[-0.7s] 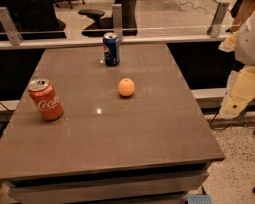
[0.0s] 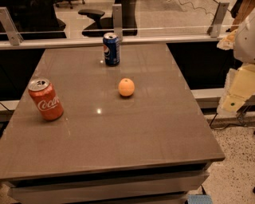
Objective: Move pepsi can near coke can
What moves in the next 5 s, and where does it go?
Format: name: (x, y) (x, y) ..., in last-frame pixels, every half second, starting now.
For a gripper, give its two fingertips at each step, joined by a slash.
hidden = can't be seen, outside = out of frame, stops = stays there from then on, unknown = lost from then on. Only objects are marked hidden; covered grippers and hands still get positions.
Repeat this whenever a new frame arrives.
robot gripper: (222, 113)/(219, 46) (201, 100)/(203, 40) (180, 87)/(187, 35) (163, 81)/(174, 36) (154, 79)/(165, 39) (148, 78)/(160, 38) (132, 73)/(146, 35) (120, 68)/(135, 35) (112, 66)/(127, 38) (106, 63)/(118, 41) (101, 57)/(108, 45)

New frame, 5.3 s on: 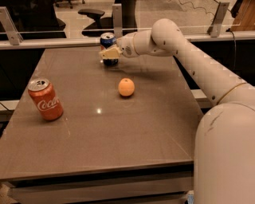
blue pepsi can: (109, 49) (111, 49) (111, 49) (108, 59) (104, 72) (95, 83) (86, 92) (80, 98) (76, 100) stops
robot gripper: (100, 55)/(105, 45) (102, 54)/(107, 45) (102, 55)/(107, 45) (98, 67)/(103, 54) (93, 80)/(98, 65) (84, 93)/(90, 76) (76, 103)/(81, 85) (69, 109)/(75, 91) (65, 111)/(72, 93) stops

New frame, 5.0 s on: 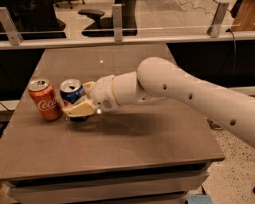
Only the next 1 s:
robot gripper: (64, 110)/(71, 94) (65, 117)/(77, 90) (69, 127)/(89, 80)

